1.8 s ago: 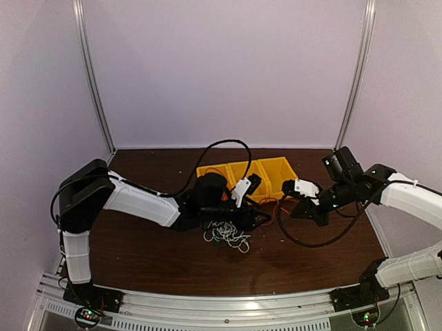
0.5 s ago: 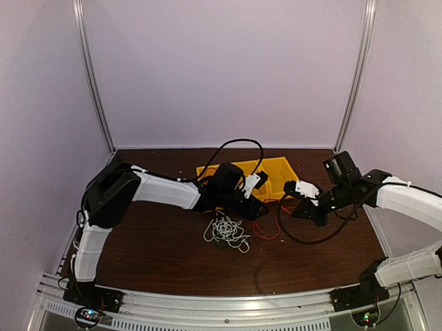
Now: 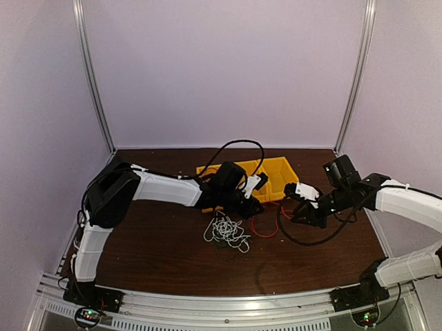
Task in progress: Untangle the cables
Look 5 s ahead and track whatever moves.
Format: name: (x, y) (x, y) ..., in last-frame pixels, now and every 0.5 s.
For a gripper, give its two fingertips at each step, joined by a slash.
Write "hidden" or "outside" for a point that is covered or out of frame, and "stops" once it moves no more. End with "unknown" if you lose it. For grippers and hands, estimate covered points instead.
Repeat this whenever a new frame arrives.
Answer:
red cable: (269, 217) (265, 186) (234, 151) (208, 165) (207, 172) (216, 178) (218, 180) stops
robot's left gripper: (262, 210)/(263, 211) (266, 162)/(267, 162) (226, 129)/(227, 129) (200, 135)/(201, 135) (203, 147)/(203, 148) (223, 164)/(223, 164) (222, 170)/(223, 170) (220, 180)/(221, 180) (220, 182)/(220, 182) (215, 182)/(216, 182) (209, 166)/(221, 168)
robot's right gripper: (292, 221)/(294, 214) (315, 182)/(322, 170) (315, 189)/(324, 179) (315, 190)/(324, 180) (315, 190)/(324, 180) (315, 191)/(324, 181) stops

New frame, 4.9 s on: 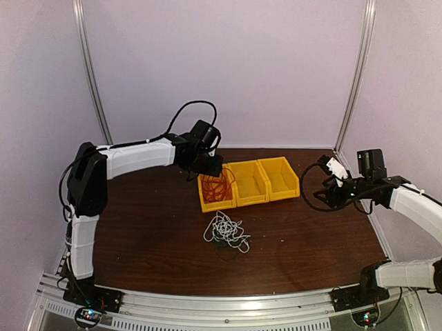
robot's left gripper: (209, 168)/(221, 171) (217, 169)/(231, 174) (224, 185)/(233, 189) (220, 189)/(220, 189) (214, 189)/(214, 189) (219, 190)/(220, 190) (216, 183)/(226, 185) (203, 156)/(217, 160) (209, 177)/(213, 178) (210, 183)/(215, 185) (192, 139)/(206, 145)
robot's right gripper: (314, 194)/(323, 184) (314, 194)/(323, 184) (314, 194)/(323, 184) (314, 194)/(323, 184) (314, 195)/(323, 184) (315, 195)/(323, 184) (314, 196)/(323, 185) (314, 197)/(323, 186) (314, 197)/(322, 187) (314, 198)/(322, 187) (302, 196)/(307, 184)

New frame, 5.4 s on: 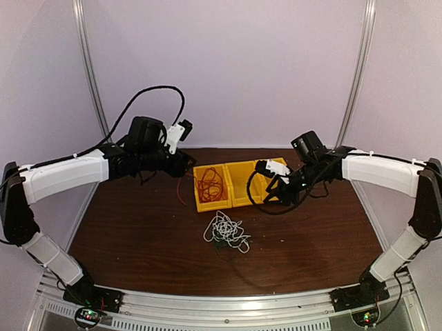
red cable: (204, 185) (202, 188) (202, 188) (202, 188) (202, 188) (202, 188) (202, 188) (203, 188) (206, 183) (210, 180) (213, 184)
robot's left gripper: (184, 155)/(196, 162) (176, 166)/(192, 171) (165, 202)/(176, 200) (174, 203)/(178, 202) (177, 196)/(178, 196) (175, 177)/(184, 177) (176, 190)/(184, 192) (184, 190)/(188, 192) (183, 184)/(183, 184) (205, 166)/(205, 166) (213, 176)/(215, 176)
robot's right gripper: (265, 202)/(268, 191) (261, 203)/(263, 193) (282, 219)/(285, 207) (283, 216)/(287, 203) (284, 215)/(288, 202) stops

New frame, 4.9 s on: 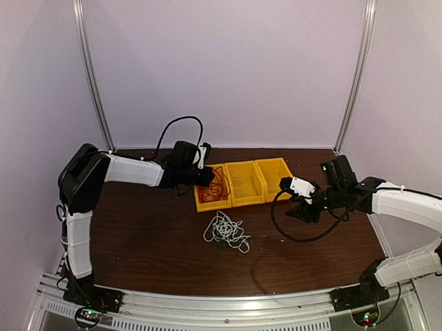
white cable: (227, 232) (227, 232) (227, 232) (227, 232) (227, 232) (227, 232) (227, 232) (227, 232) (227, 232) (234, 219) (236, 214)
dark green cable: (227, 246) (227, 246) (227, 246) (227, 246) (227, 246) (227, 246) (227, 246) (227, 246) (226, 245) (231, 240) (228, 236)
robot's left gripper: (213, 176)/(214, 176) (201, 169)/(212, 172) (166, 133)/(180, 135) (158, 145)/(172, 146) (159, 143)/(172, 144) (156, 142)/(170, 144) (157, 143)/(170, 144) (158, 143)/(171, 145) (159, 144)/(172, 146) (187, 154)/(204, 172) (212, 183)/(229, 202)
robot's right gripper: (286, 214)/(291, 200) (267, 193)/(271, 181) (226, 186)/(230, 177) (221, 183)/(221, 183) (227, 182)/(230, 176) (249, 215)/(250, 206) (246, 240)/(245, 229) (245, 240)/(244, 233) (242, 235)/(242, 234) (240, 183)/(240, 183) (235, 171)/(235, 171)

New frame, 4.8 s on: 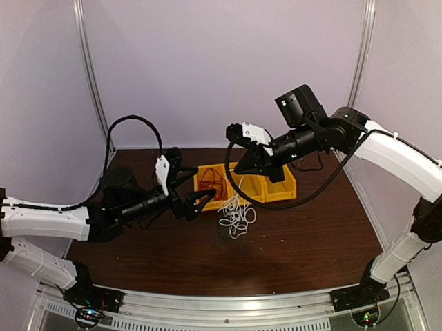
white cable: (236, 212) (236, 216) (236, 219) (238, 214) (245, 195) (246, 192) (247, 189) (250, 187) (256, 183) (260, 178) (265, 173)
dark green cable: (228, 235) (228, 239) (227, 241) (233, 241) (253, 245) (252, 244) stops
robot's left gripper: (198, 170)/(216, 191) (221, 180)/(239, 195) (215, 173)/(233, 189) (229, 179)/(248, 191) (214, 209)/(233, 219) (202, 196)/(221, 204) (216, 178)/(235, 191) (248, 194)/(256, 207) (262, 213)/(265, 217) (260, 224)/(261, 227) (242, 224)/(245, 230)
robot's right gripper: (236, 172)/(236, 172) (236, 173)/(236, 173) (238, 180)/(238, 180) (238, 182)/(238, 182) (265, 95)/(265, 94) (271, 89)/(271, 89) (265, 105)/(265, 105) (268, 103)/(268, 103) (275, 85)/(275, 85) (316, 20)/(316, 20) (304, 40)/(304, 40)

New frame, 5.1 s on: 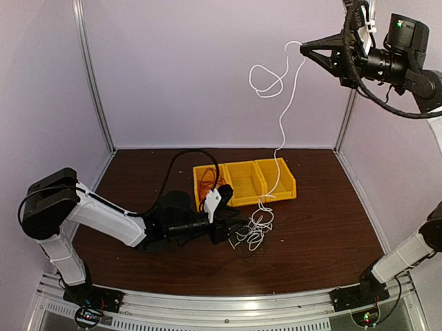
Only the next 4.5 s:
white cable: (266, 172) (267, 177) (270, 165) (273, 155) (273, 154) (268, 187) (264, 219) (263, 227) stops
robot's left gripper: (240, 212)/(246, 222) (257, 200)/(266, 213) (259, 203)/(269, 209) (249, 217)/(255, 217) (237, 225)/(243, 226) (203, 217)/(206, 218) (197, 204)/(200, 205) (234, 170)/(236, 171) (220, 192)/(222, 194) (216, 193)/(217, 194)
robot's right gripper: (301, 49)/(301, 49) (300, 60)/(300, 60) (300, 59)/(300, 59) (335, 0)/(335, 0) outside (360, 53)/(361, 53) (358, 177)/(361, 176) (335, 200)/(339, 189) (302, 222)/(303, 213) (295, 216)/(295, 216)

